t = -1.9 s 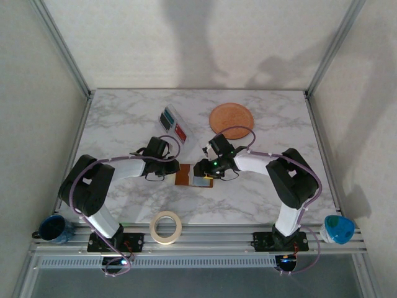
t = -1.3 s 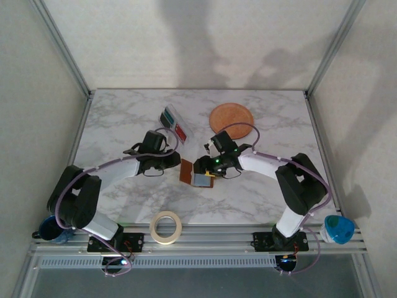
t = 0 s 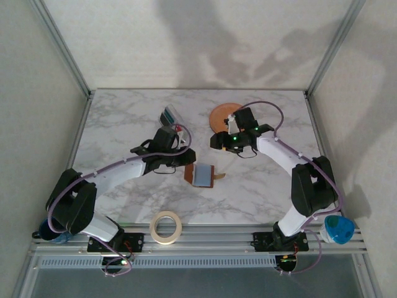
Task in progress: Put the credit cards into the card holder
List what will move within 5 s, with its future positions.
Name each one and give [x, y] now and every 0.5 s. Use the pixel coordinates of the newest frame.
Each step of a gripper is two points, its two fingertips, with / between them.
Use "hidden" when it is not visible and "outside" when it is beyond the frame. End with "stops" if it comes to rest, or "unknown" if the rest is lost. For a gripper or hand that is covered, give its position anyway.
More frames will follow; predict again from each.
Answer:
brown leather card holder: [200, 174] [200, 174] [200, 174] [201, 174] [205, 174] [211, 173] [213, 173] [207, 174] [200, 174] [192, 175] [187, 175]
robot's left gripper: [192, 158]/[195, 157] [183, 156]/[188, 154] [158, 138]/[166, 134] [191, 157]/[195, 156] [185, 178]/[188, 177] [182, 175]/[190, 174] [191, 171]/[203, 167] [196, 167]/[196, 167] [183, 167]/[183, 167] [177, 168]/[177, 168] [174, 167]/[174, 167]
robot's right gripper: [211, 146]/[222, 148] [207, 135]/[220, 136] [192, 127]/[199, 128] [208, 150]/[215, 151] [201, 141]/[213, 143] [193, 126]/[203, 127] [211, 143]/[222, 144] [209, 144]/[219, 146] [191, 131]/[200, 132] [188, 131]/[192, 131] [193, 132]/[193, 132]

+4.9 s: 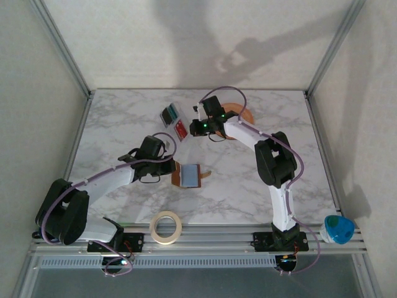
red credit card: [181, 130] [194, 132] [199, 133] [200, 134] [202, 134] [204, 134] [205, 133] hidden hidden [207, 134] hidden
clear plastic stand with cards: [176, 124] [191, 126] [197, 127] [198, 127] [199, 127] [200, 127] stops
robot's right gripper: [191, 131]/[192, 131] [207, 137]/[207, 137] [207, 135]/[211, 136] [196, 125]/[212, 122] [201, 136]/[217, 130] [205, 134]/[219, 127] [207, 132]/[218, 125] [208, 130]/[215, 126] [210, 127]/[213, 124] [208, 133]/[216, 128] [210, 131]/[217, 126]

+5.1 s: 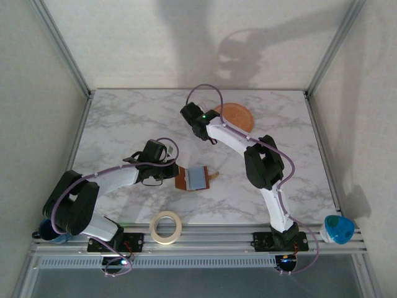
red credit card: hidden hidden hidden hidden hidden [200, 157] [195, 173] [202, 161] [207, 146] [205, 141] [204, 139]
robot's left gripper: [178, 171]/[178, 171] [178, 172]/[178, 172] [178, 173]/[178, 173] [178, 172]/[178, 172] [179, 170]/[181, 170] [177, 168]/[182, 167] [178, 153]/[185, 151] [183, 146]/[190, 143] [189, 141]/[194, 139] stops
robot's right gripper: [210, 130]/[217, 125] [213, 127]/[216, 125] [211, 129]/[211, 129] [208, 131]/[208, 131] [207, 128]/[207, 128] [202, 161]/[202, 161] [196, 173]/[196, 173] [208, 161]/[208, 161] [216, 144]/[216, 144] [211, 143]/[211, 143] [209, 143]/[209, 143]

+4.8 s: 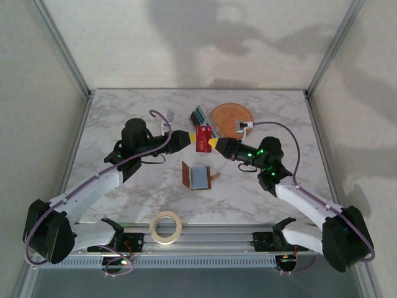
red credit card: [204, 139] [204, 139] [204, 140] [201, 141] [199, 142] [194, 154] [189, 166] [186, 173] [195, 169] [192, 172] [188, 175]
robot's left gripper: [193, 140]/[196, 138] [191, 141]/[195, 139] [190, 140]/[194, 137] [193, 141]/[196, 139] [196, 142]/[196, 142] [192, 153]/[192, 153] [185, 167]/[185, 167] [184, 173]/[184, 173] [193, 168]/[193, 168] [188, 173]/[188, 173] [186, 176]/[186, 176]
robot's right gripper: [209, 142]/[209, 142] [210, 142]/[210, 142] [211, 143]/[211, 143] [207, 143]/[207, 143] [206, 142]/[206, 142] [203, 153]/[208, 155] [202, 170]/[206, 173] [203, 177]/[206, 179] stops

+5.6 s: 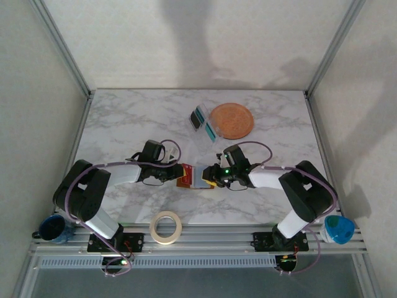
robot's left gripper: [185, 174]/[185, 174] [187, 174]/[187, 174] [189, 175]/[189, 175] [189, 175]/[189, 175] [191, 174]/[191, 174] [191, 176]/[191, 176] [191, 177]/[194, 176] [188, 175]/[193, 172] [188, 174]/[188, 173] [188, 171]/[188, 171] [188, 174]/[192, 173]

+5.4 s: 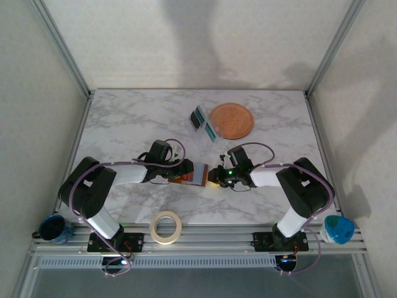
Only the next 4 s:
brown leather card holder: [189, 173] [183, 171] [178, 170] [176, 169] [175, 168] [177, 170] [180, 175] [182, 176] [183, 175]
red credit card: [187, 172] [181, 170] [177, 168] [176, 167] [175, 167] [177, 170] [179, 175] [181, 176] [183, 175]
robot's left gripper: [184, 173]/[193, 169] [178, 169]/[189, 166] [170, 165]/[183, 161] [159, 160]/[173, 154] [155, 158]/[165, 154] [162, 161]/[162, 161] [163, 169]/[163, 169] [164, 170]/[164, 170] [167, 168]/[167, 168]
robot's right gripper: [207, 180]/[210, 181] [209, 179]/[213, 181] [210, 174]/[214, 175] [200, 171]/[207, 172] [200, 174]/[207, 176] [202, 174]/[202, 174] [196, 170]/[210, 169] [179, 168]/[185, 168] [173, 170]/[177, 170]

